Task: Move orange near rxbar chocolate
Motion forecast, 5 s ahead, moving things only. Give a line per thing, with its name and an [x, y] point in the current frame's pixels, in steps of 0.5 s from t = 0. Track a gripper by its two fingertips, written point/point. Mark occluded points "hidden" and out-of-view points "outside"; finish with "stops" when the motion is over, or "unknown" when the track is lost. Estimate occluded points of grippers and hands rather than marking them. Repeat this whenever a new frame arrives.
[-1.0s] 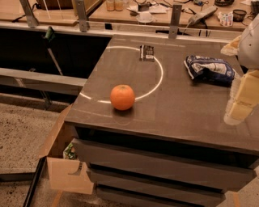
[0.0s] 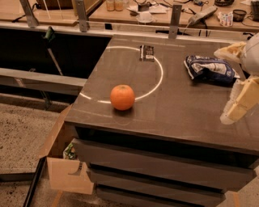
orange: [123, 97] [123, 97] [123, 97] [123, 97] [123, 97] [123, 97] [123, 97] [123, 97] [123, 97] [141, 85] [159, 72]
robot gripper: [224, 120]/[215, 54] [204, 121]/[198, 55] [180, 120]/[178, 55] [174, 120]/[175, 56] [155, 118]/[163, 60] [139, 118]/[152, 64] [130, 119]/[142, 70] [122, 118]/[131, 77] [113, 108]/[120, 84] [129, 91]/[139, 70] [145, 75]/[159, 56]

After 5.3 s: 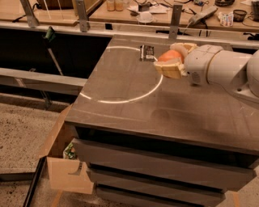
orange: [171, 64] [163, 61] [156, 56] [158, 58] [159, 60] [162, 61] [164, 61] [164, 61] [165, 61] [169, 63] [170, 67]
robot gripper: [155, 65]/[172, 47] [148, 60]/[164, 45] [143, 54]/[159, 42] [145, 56]/[160, 44] [146, 57]/[162, 47] [149, 59]/[164, 49] [150, 59]/[169, 50] [142, 68]/[179, 48] [142, 67]/[185, 42] [157, 65]/[203, 35] [180, 65]/[233, 35]

